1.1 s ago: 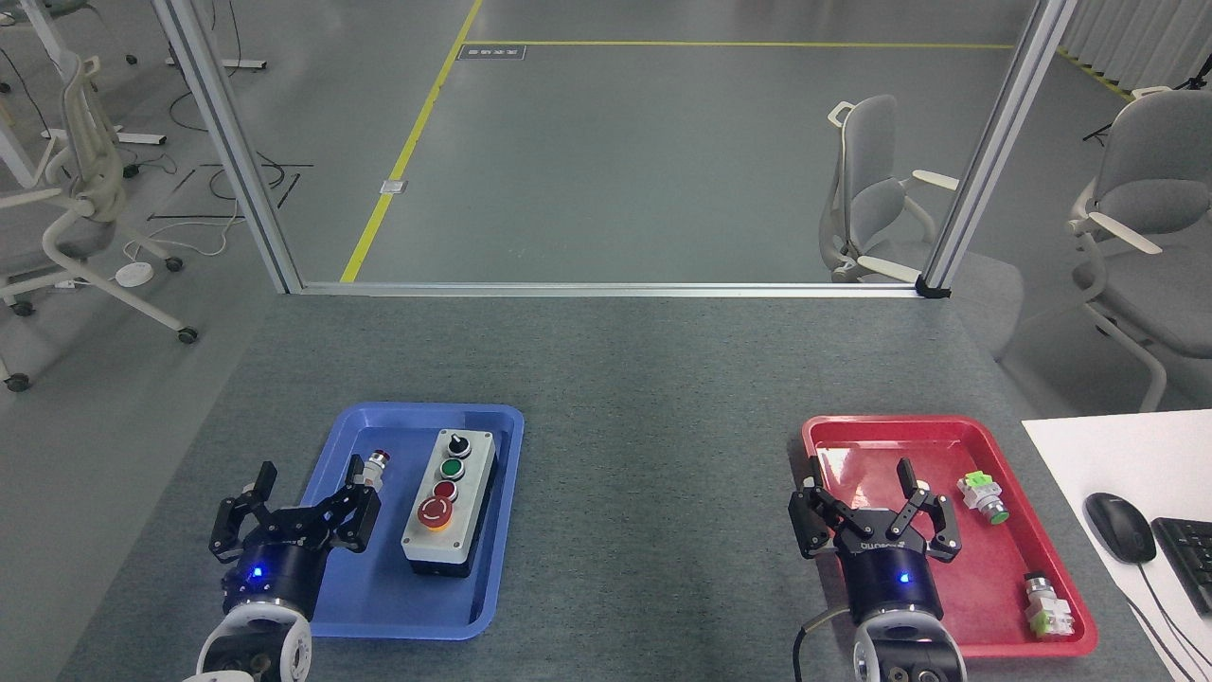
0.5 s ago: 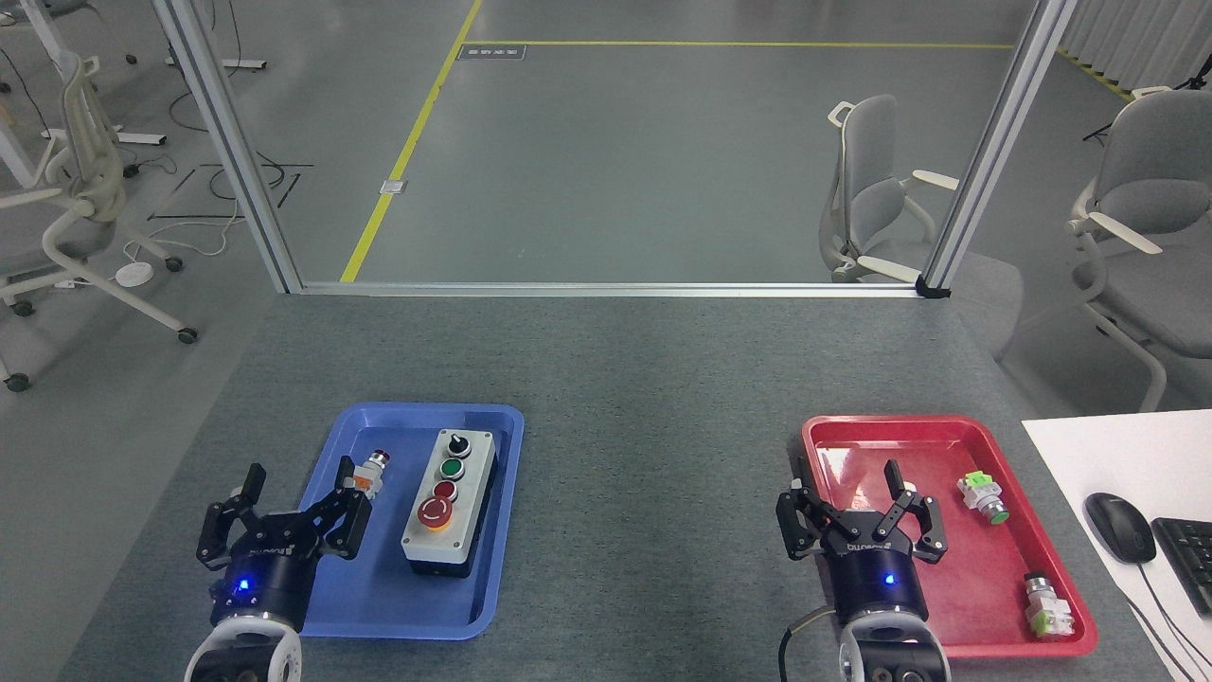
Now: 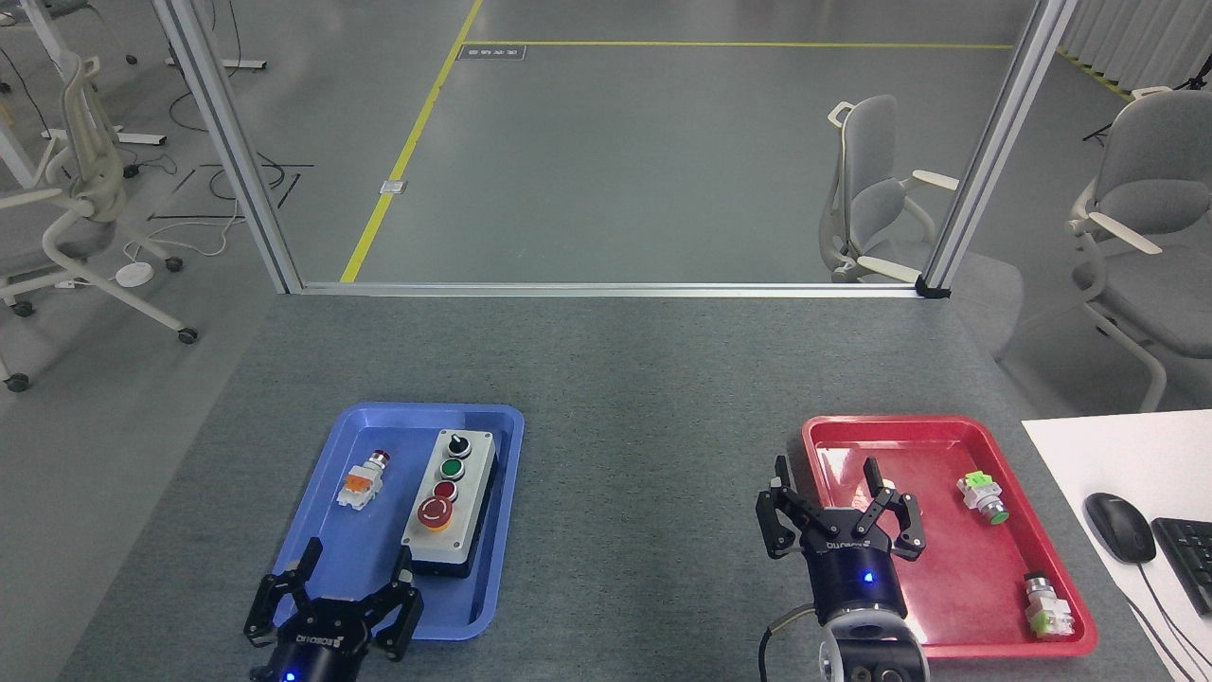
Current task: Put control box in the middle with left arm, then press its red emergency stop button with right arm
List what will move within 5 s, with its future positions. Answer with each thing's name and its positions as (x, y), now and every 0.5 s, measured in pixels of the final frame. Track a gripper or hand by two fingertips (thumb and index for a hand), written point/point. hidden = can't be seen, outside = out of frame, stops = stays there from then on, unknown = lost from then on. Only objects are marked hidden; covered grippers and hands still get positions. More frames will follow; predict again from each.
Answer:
grey control box with buttons: (451, 500) (451, 500) (451, 500) (453, 499) (461, 458) (502, 398) (665, 445) (695, 513) (695, 520) (683, 525) (670, 527)
left robot hand: (417, 593)/(405, 549) (477, 593)/(469, 555) (485, 576)/(475, 544) (492, 553)/(480, 526) (495, 512)/(486, 481) (535, 462)/(525, 427) (691, 518)/(682, 487) (716, 590)/(708, 556) (714, 594)/(707, 562) (696, 602)/(690, 566) (577, 614)/(578, 570)
right robot hand: (763, 498)/(780, 457) (775, 501)/(792, 461) (789, 502)/(806, 463) (788, 504)/(805, 464) (788, 504)/(805, 464) (788, 504)/(805, 464) (787, 504)/(804, 464) (783, 506)/(800, 466) (774, 507)/(791, 468) (769, 507)/(784, 467) (766, 505)/(776, 464)
robot's left gripper: (316, 538)/(397, 543) (390, 539)/(466, 549) (392, 534)/(465, 542) (416, 511)/(473, 516) (453, 485)/(453, 485) (496, 405)/(496, 405) (660, 463)/(660, 463) (687, 522)/(687, 522) (668, 524)/(697, 544) (647, 512)/(710, 553) (515, 537)/(581, 578)
robot's right gripper: (862, 458)/(782, 458) (872, 463)/(791, 464) (888, 463)/(807, 465) (889, 466)/(808, 467) (887, 464)/(806, 465) (888, 465)/(806, 466) (886, 466)/(805, 467) (883, 468)/(802, 469) (865, 466)/(791, 469) (856, 465)/(786, 469) (792, 462)/(792, 462)

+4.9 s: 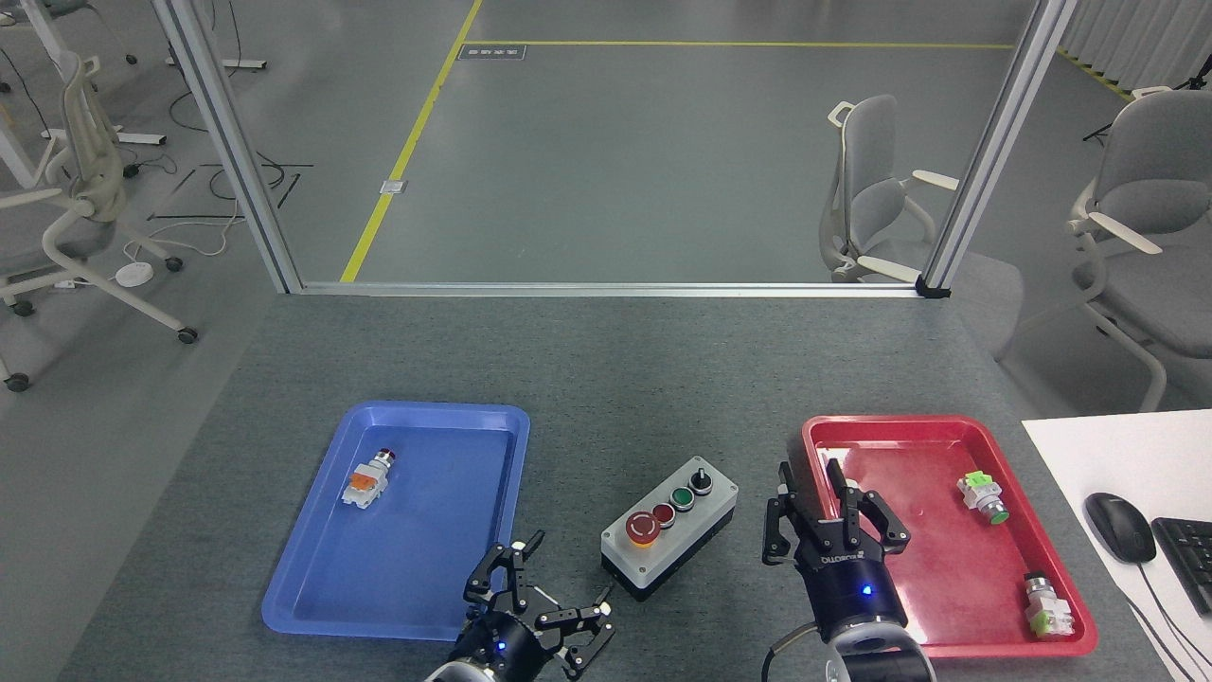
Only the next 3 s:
left robot hand: (608, 631)/(610, 587) (399, 516)/(396, 471) (332, 435)/(317, 395) (336, 431)/(319, 391) (336, 434)/(319, 394) (357, 461)/(340, 422) (399, 494)/(384, 457)
right robot hand: (773, 502)/(784, 462) (724, 521)/(730, 477) (664, 534)/(666, 495) (650, 546)/(651, 510) (649, 548)/(650, 513) (681, 515)/(686, 478) (749, 502)/(762, 462)
robot's left gripper: (539, 534)/(605, 576) (304, 449)/(385, 465) (226, 402)/(307, 394) (234, 400)/(314, 391) (232, 402)/(312, 393) (259, 431)/(336, 421) (317, 471)/(388, 457)
robot's right gripper: (806, 460)/(799, 461) (723, 480)/(723, 480) (652, 497)/(652, 497) (644, 517)/(644, 517) (648, 525)/(648, 525) (669, 474)/(669, 474) (829, 468)/(754, 472)

